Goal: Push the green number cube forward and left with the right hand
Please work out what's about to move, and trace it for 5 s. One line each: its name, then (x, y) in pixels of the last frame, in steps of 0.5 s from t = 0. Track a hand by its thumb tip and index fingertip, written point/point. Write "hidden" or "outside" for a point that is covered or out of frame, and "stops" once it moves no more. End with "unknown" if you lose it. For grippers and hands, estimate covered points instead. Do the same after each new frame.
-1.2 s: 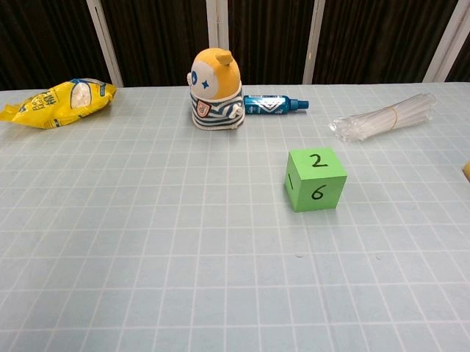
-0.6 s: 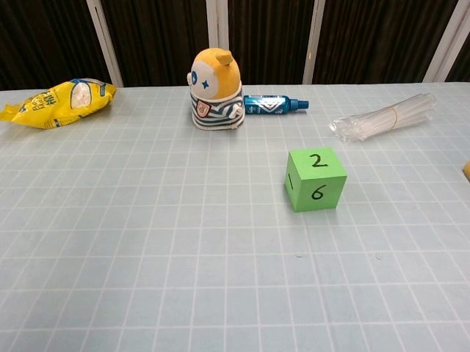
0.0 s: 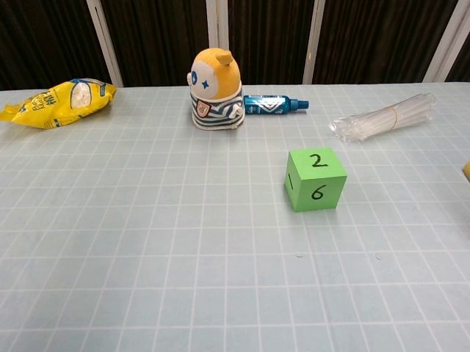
green number cube: (315, 180) (315, 180) (315, 180) (315, 180) (315, 181) (316, 183) (317, 190) (311, 203) (311, 207) (306, 215) (288, 223)
five-fingered robot hand: outside (430, 176)/(394, 114) (376, 178)/(345, 129) (360, 183)/(330, 141) (357, 189)/(327, 147) (357, 195)/(326, 152) (368, 207)/(334, 161) (380, 229)/(338, 179) (396, 244)/(346, 197) (401, 277)/(340, 226) (379, 311)/(310, 255)

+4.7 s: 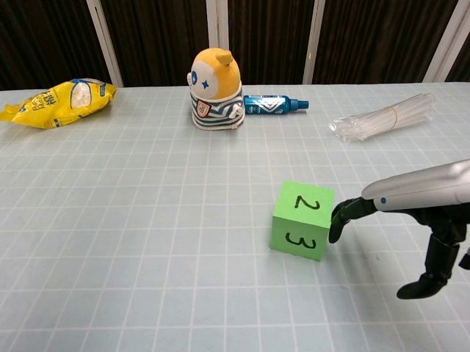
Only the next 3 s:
green number cube: (303, 220) (280, 223) (267, 218) (259, 209) (257, 201) (258, 203) (258, 205)
five-fingered robot hand: (399, 295)/(332, 241) (364, 315)/(296, 258) (321, 308)/(262, 250) (285, 283)/(236, 228) (273, 264)/(231, 213) (349, 226)/(299, 183) outside

